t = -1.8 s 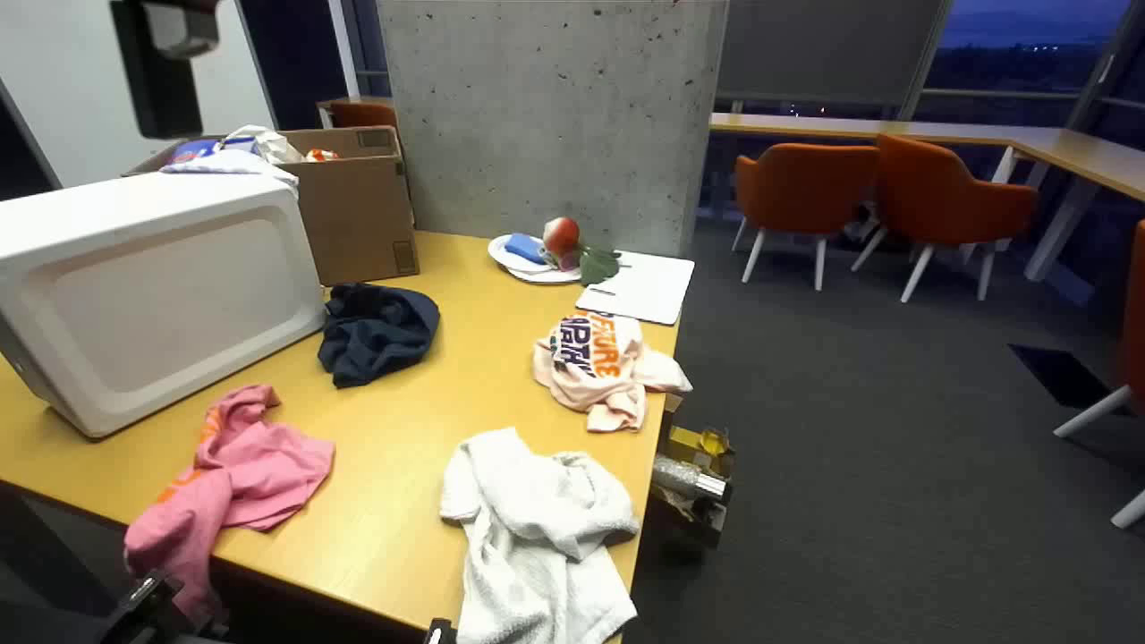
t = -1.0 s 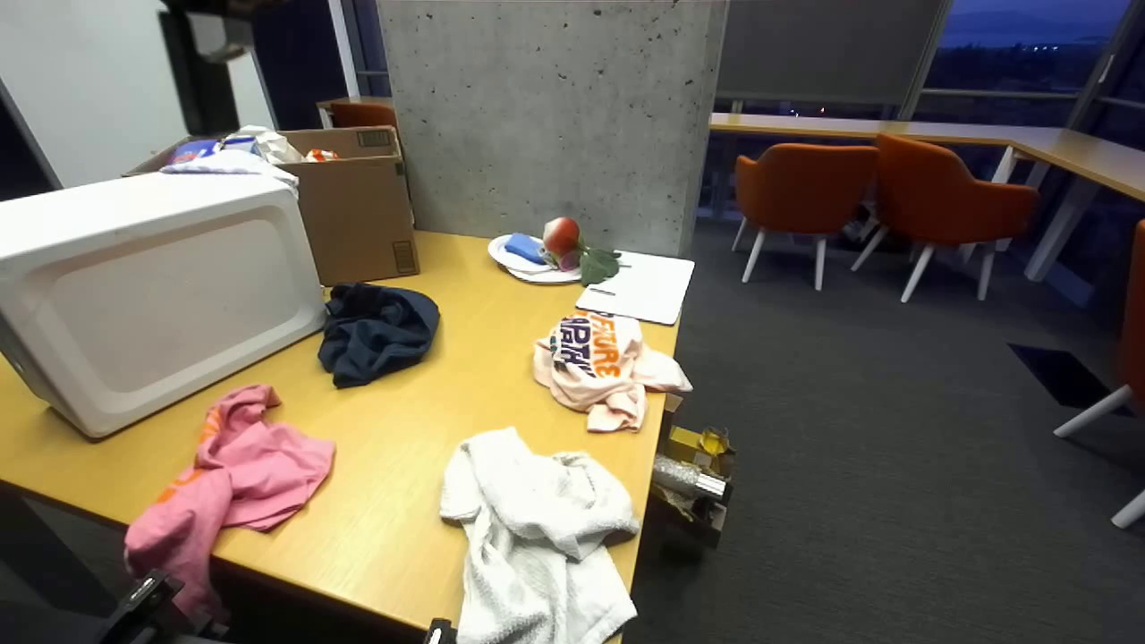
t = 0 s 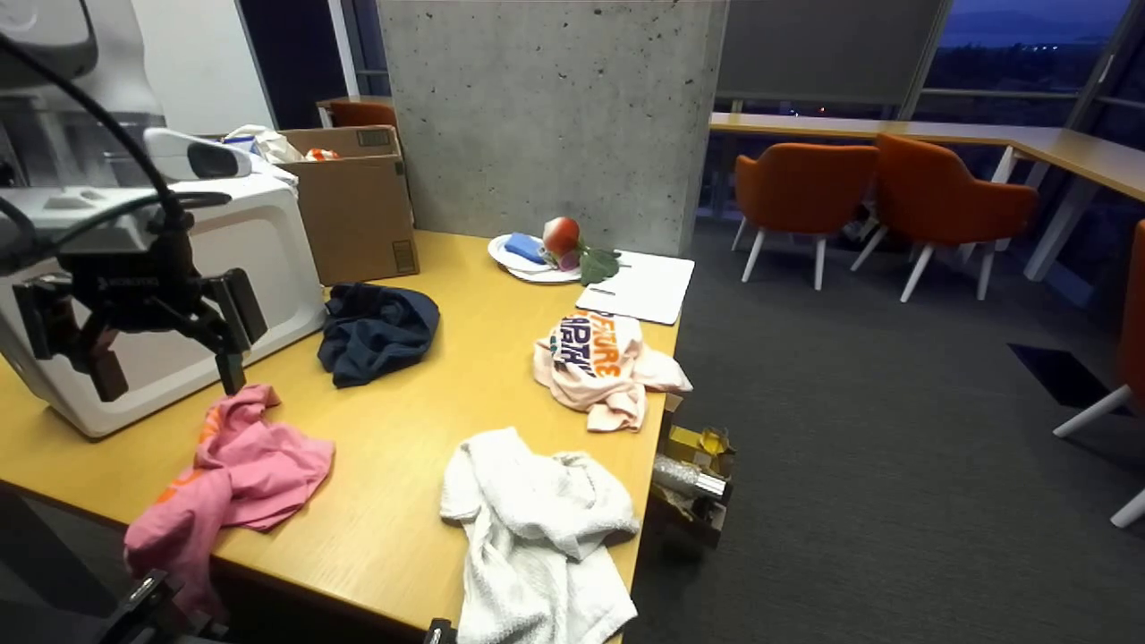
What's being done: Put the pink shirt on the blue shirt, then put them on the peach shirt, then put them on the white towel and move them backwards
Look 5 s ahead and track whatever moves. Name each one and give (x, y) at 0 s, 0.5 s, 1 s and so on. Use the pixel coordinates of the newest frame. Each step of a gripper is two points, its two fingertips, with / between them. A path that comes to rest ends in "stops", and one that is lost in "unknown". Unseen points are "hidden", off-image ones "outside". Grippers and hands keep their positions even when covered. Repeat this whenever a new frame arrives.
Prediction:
pink shirt: (225, 490) (225, 490) (225, 490) (223, 495) (232, 493) (273, 467) (368, 390) (405, 332) (386, 325) stops
gripper: (235, 388)/(124, 395) (263, 435)/(170, 442) (235, 445)/(147, 458) (247, 477)/(166, 492) (241, 483)/(208, 489) (292, 436)/(287, 437) (390, 346)/(386, 347) (421, 301)/(417, 301) (390, 277)/(387, 277) (370, 306)/(364, 307) (386, 257)/(354, 262)

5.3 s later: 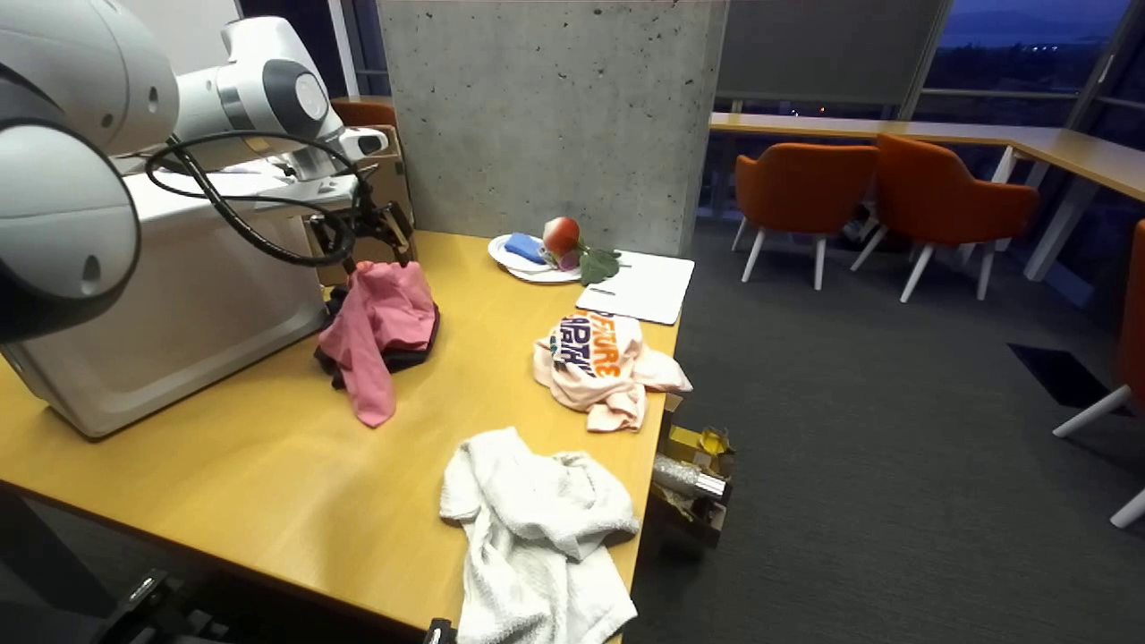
pink shirt: (378, 327) (374, 336) (374, 343) (381, 347) (416, 339) (473, 303) (522, 277) (553, 336) (563, 359) (565, 355) (547, 369)
dark blue shirt: (378, 334) (379, 334) (383, 336) (388, 336) (423, 335) (480, 323) (517, 309) (539, 346) (543, 354) stops
peach printed shirt: (605, 368) (605, 368) (605, 368) (605, 368) (605, 368) (605, 368) (606, 369) (614, 374) (622, 376) stops
gripper: (405, 266)/(357, 273) (391, 326)/(343, 333) (392, 351)/(347, 356) (388, 357)/(369, 359) (418, 348)/(407, 349) (482, 302)/(471, 303) (534, 273)/(522, 274) (562, 338)/(550, 339) (571, 359)/(560, 358) (574, 354)/(563, 354) (552, 378)/(542, 375)

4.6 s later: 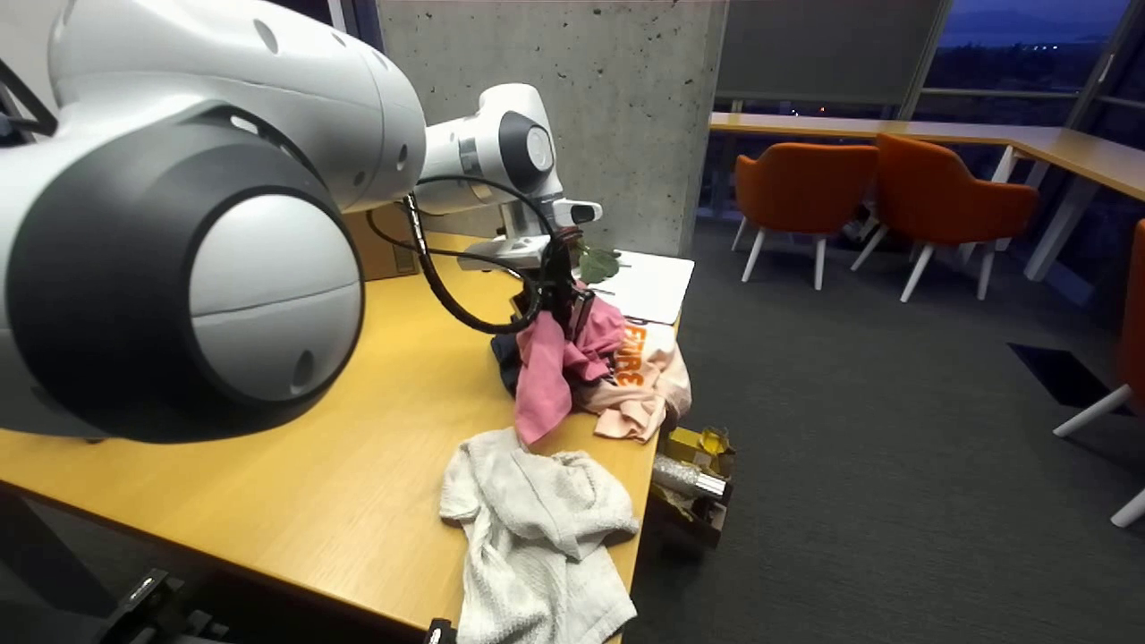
pink shirt: (562, 358) (543, 371) (537, 336) (532, 297) (535, 266) (592, 289) (593, 320) (580, 352) (569, 370) stops
dark blue shirt: (546, 352) (544, 357) (540, 342) (536, 324) (539, 311) (586, 325) (593, 333) (590, 341) stops
gripper: (570, 358)/(559, 357) (547, 382)/(537, 379) (504, 374)/(495, 369) (458, 327)/(449, 323) (543, 266)/(533, 262) (606, 286)/(595, 283) (578, 362)/(569, 357) (585, 371)/(564, 360) (603, 344)/(560, 329) (607, 337)/(560, 334) (605, 349)/(559, 349)

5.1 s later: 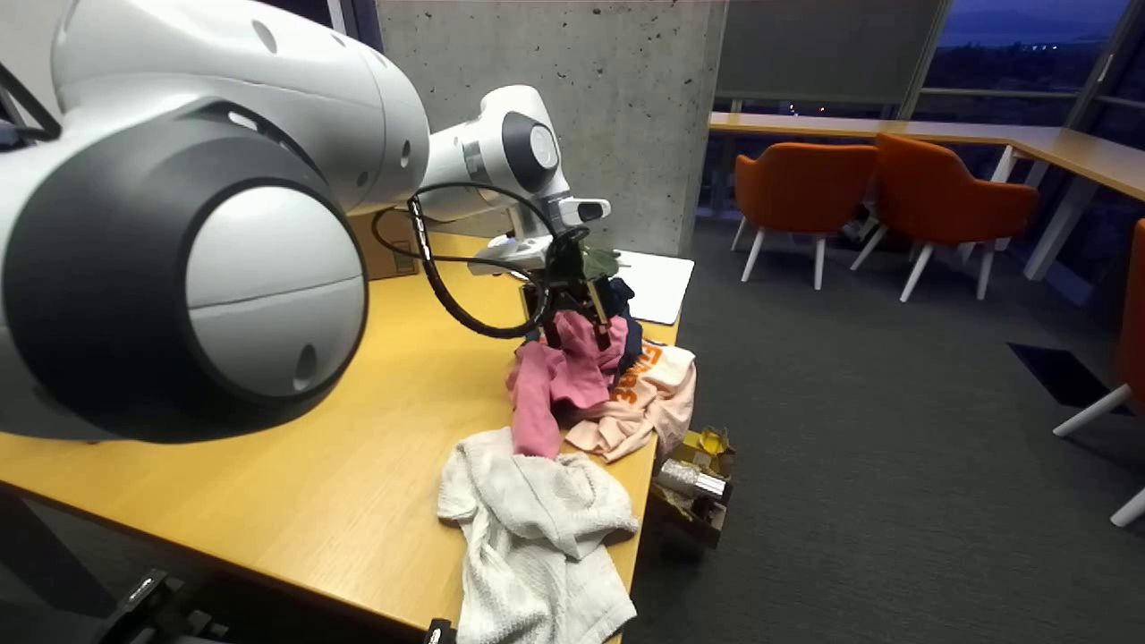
pink shirt: (564, 372) (564, 368) (557, 372) (548, 381) (525, 386) (491, 388) (456, 389) (375, 376) (297, 416) (284, 435) (306, 421)
dark blue shirt: (587, 345) (587, 345) (587, 349) (587, 355) (571, 357) (541, 356) (511, 355) (437, 348) (372, 373) (363, 383) (383, 371)
peach printed shirt: (630, 399) (630, 399) (629, 401) (628, 405) (614, 405) (588, 403) (562, 401) (502, 395) (451, 410) (441, 419) (451, 418)
white towel: (537, 538) (537, 538) (537, 538) (537, 538) (535, 538) (533, 538) (530, 538) (525, 540) (517, 542) stops
gripper: (605, 349)/(559, 349) (616, 324)/(572, 321) (618, 354)/(577, 342) (615, 373)/(574, 359) (611, 396)/(579, 383) (589, 394)/(573, 387) (526, 385)/(511, 378) (450, 351)/(435, 343) (358, 382)/(341, 373) (355, 441)/(337, 432) (367, 409)/(349, 400)

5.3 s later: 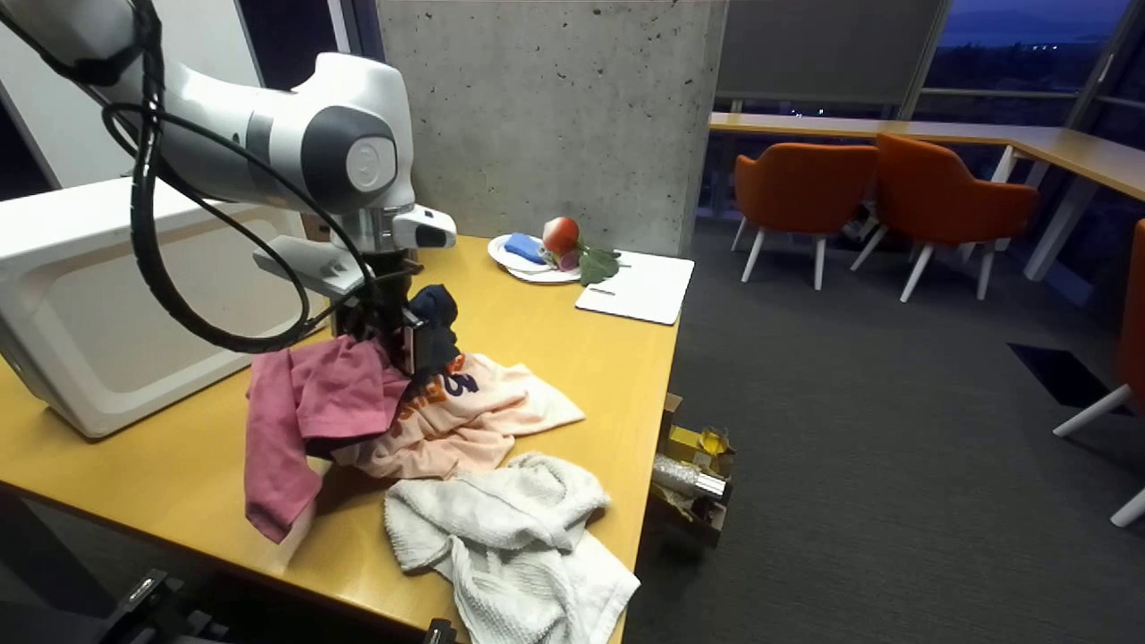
pink shirt: (318, 413) (359, 390) (346, 460) (352, 527) (386, 563) (411, 582) (420, 581) (409, 592) (407, 599) (404, 593) (410, 549)
dark blue shirt: (394, 365) (451, 333) (469, 393) (481, 444) (501, 464) (513, 477) (515, 483) (516, 499) (518, 506) (520, 504) (524, 465)
peach printed shirt: (456, 417) (489, 412) (509, 459) (521, 489) (535, 490) (545, 490) (551, 491) (553, 494) (555, 495) (558, 492) (561, 464)
white towel: (513, 546) (513, 547) (510, 559) (514, 569) (523, 576) (530, 580) (535, 580) (537, 582) (540, 583) (546, 579) (547, 538)
gripper: (396, 382)/(377, 374) (452, 343)/(432, 336) (462, 404)/(441, 394) (474, 515)/(452, 500) (507, 539)/(487, 525) (528, 543)/(483, 510) (554, 559)/(495, 516) (552, 590)/(496, 546) (545, 593)/(499, 551) (529, 578)/(508, 558) (531, 526)/(517, 515)

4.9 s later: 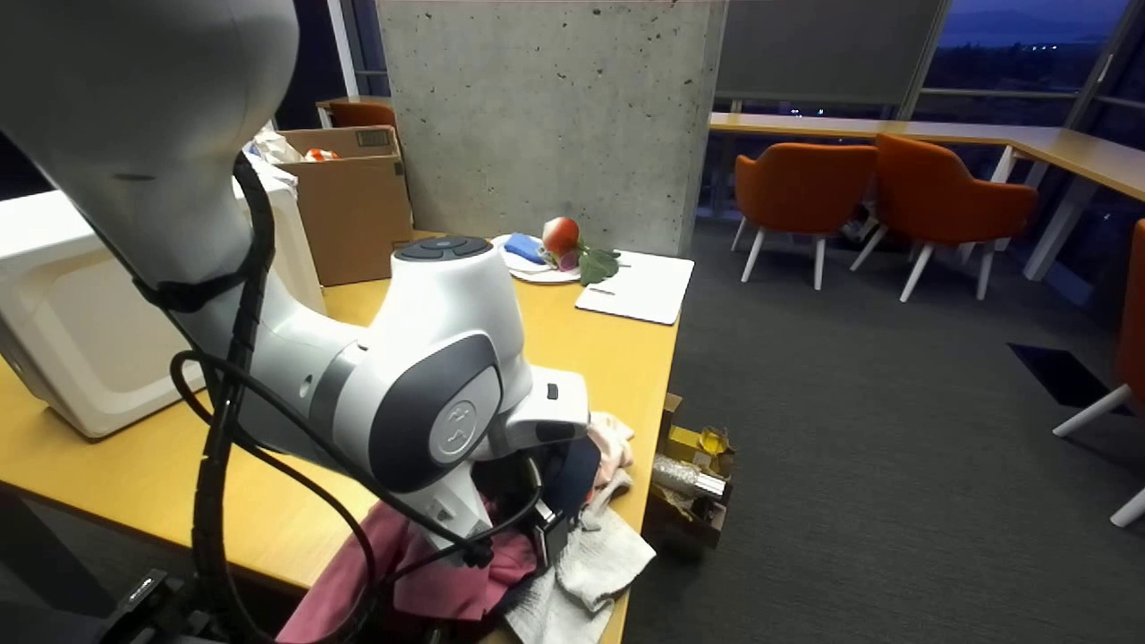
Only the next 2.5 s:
pink shirt: (408, 576) (414, 473) (386, 365) (372, 288) (343, 301) (341, 344)
dark blue shirt: (524, 494) (524, 385) (489, 288) (467, 220) (431, 240) (426, 283)
peach printed shirt: (564, 479) (553, 420) (519, 348) (496, 292) (457, 299) (454, 327)
white towel: (553, 562) (532, 472) (480, 382) (461, 312) (427, 325) (424, 357)
gripper: (530, 548)/(516, 536) (519, 440)/(507, 432) (475, 335)/(463, 329) (456, 259)/(444, 254) (420, 275)/(409, 270) (413, 326)/(402, 321)

